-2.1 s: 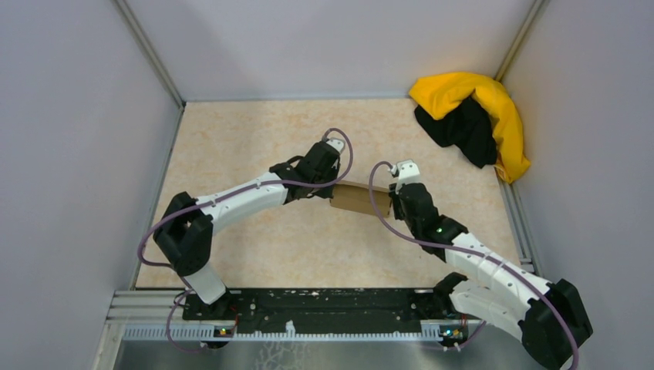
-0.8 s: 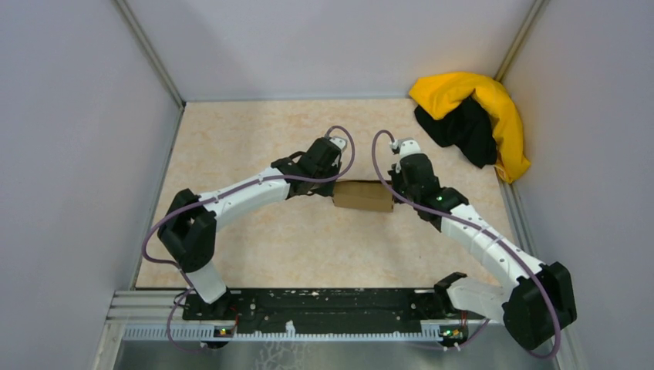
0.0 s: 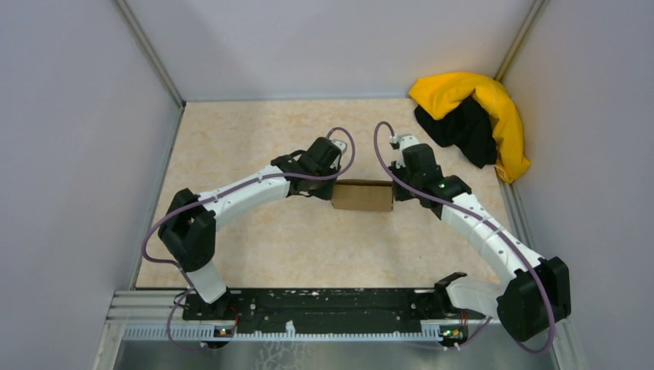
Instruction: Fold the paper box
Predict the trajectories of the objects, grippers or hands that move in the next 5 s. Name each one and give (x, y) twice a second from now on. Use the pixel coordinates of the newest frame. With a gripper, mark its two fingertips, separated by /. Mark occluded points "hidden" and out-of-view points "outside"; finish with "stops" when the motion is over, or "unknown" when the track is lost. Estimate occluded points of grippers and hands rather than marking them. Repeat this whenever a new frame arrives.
brown paper box: (363, 195) (358, 194) (354, 193) (352, 195) (351, 196) (350, 196) (349, 195) (346, 195) stops
robot's right gripper: (393, 189)/(394, 189) (391, 190)/(391, 190) (389, 191)/(389, 191) (387, 192)/(388, 192) (385, 191)/(386, 191) (382, 192)/(383, 192) (380, 192)/(380, 192) (376, 193)/(376, 193) stops

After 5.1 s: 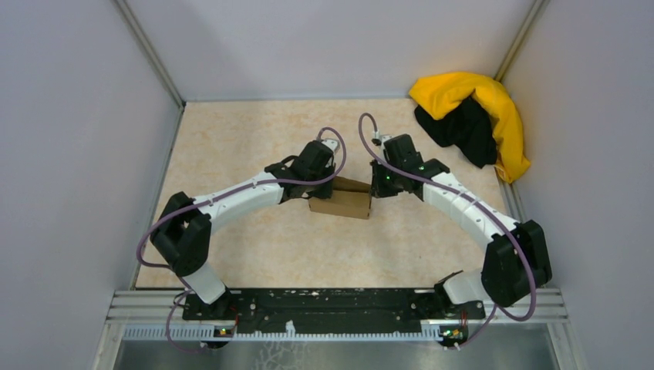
brown paper box: (340, 196) (340, 198) (340, 201) (340, 203) (340, 205) (338, 206) (338, 209) (339, 214) stops
robot's left gripper: (332, 192)/(332, 192) (332, 192)/(332, 192) (327, 194)/(332, 195) (328, 190)/(333, 191) (321, 182)/(327, 184) (320, 168)/(325, 169) (327, 186)/(331, 187) (322, 197)/(326, 198) (323, 201)/(326, 202) stops

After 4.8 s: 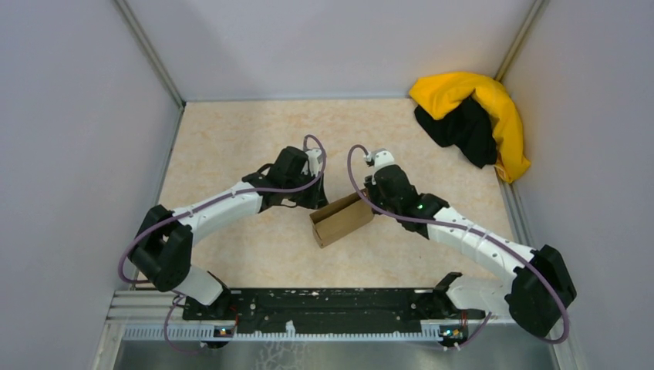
robot's right gripper: (370, 198)/(373, 196) (374, 208)/(376, 208) (370, 228)/(371, 228) (363, 225)/(363, 225) (361, 224)/(361, 224) (356, 218)/(356, 217) (353, 219)/(353, 218) (352, 219)/(353, 219) (369, 197)/(373, 195) (367, 185)/(369, 184) (350, 206)/(353, 202)

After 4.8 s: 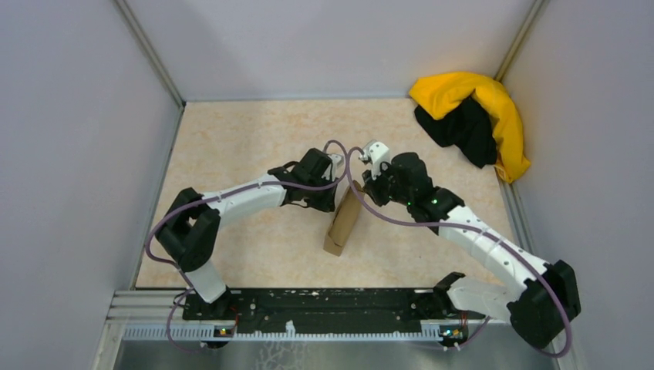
brown paper box: (344, 218) (344, 218) (344, 218) (344, 218) (344, 218) (341, 217) (337, 216) (335, 216) (341, 215) (348, 210) (355, 205)
robot's left gripper: (329, 207)/(333, 208) (319, 204)/(324, 205) (324, 196)/(329, 198) (326, 197)/(331, 198) (326, 198)/(331, 199) (326, 198)/(331, 199) (327, 197)/(331, 198) (322, 195)/(327, 197) (296, 182)/(305, 183) (293, 199)/(301, 199) (311, 205)/(315, 205)
robot's right gripper: (363, 188)/(366, 185) (365, 197)/(371, 193) (364, 189)/(367, 186) (357, 180)/(359, 178) (355, 182)/(356, 181) (354, 185)/(356, 183) (353, 184)/(353, 183) (354, 186)/(354, 185) (364, 190)/(365, 190) (378, 190)/(378, 190) (390, 190)/(390, 190)

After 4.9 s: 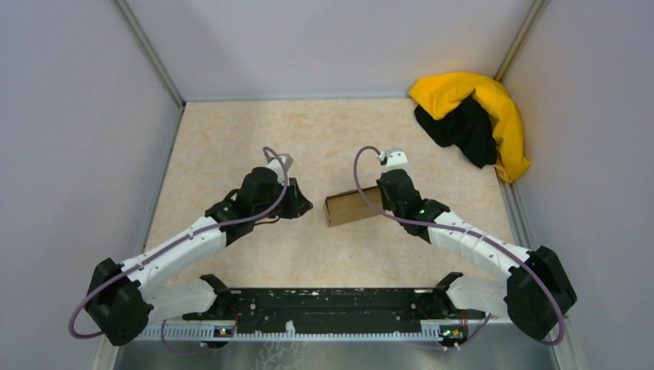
robot's left gripper: (308, 205)/(312, 205) (316, 201)/(324, 203) (320, 196)/(328, 200) (325, 195)/(329, 196) (327, 194)/(328, 195) (329, 191)/(330, 192) (332, 190)/(333, 191) (334, 186)/(335, 186) stops

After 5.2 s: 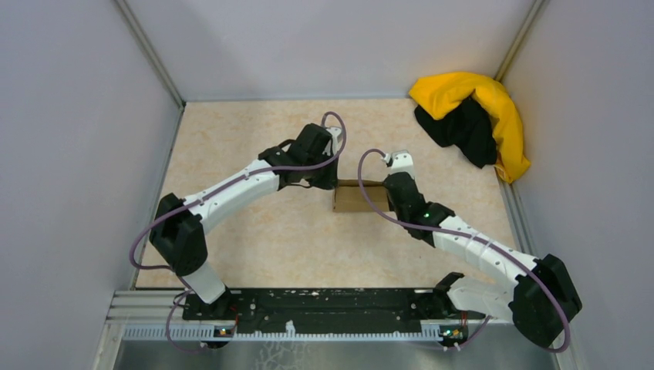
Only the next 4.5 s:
robot's left gripper: (338, 185)/(338, 185) (338, 184)/(339, 184) (339, 185)/(340, 185) (339, 187)/(339, 187) (339, 188)/(339, 188) (341, 192)/(341, 192) (340, 197)/(340, 197) (340, 189)/(340, 189) (342, 180)/(342, 180) (348, 173)/(348, 173)
robot's right gripper: (397, 191)/(397, 190) (397, 191)/(397, 191) (397, 191)/(398, 191) (397, 190)/(397, 190) (397, 191)/(397, 191) (398, 193)/(399, 193) (398, 195)/(398, 195) (393, 200)/(398, 199) (389, 207)/(395, 206) (379, 217)/(386, 216)

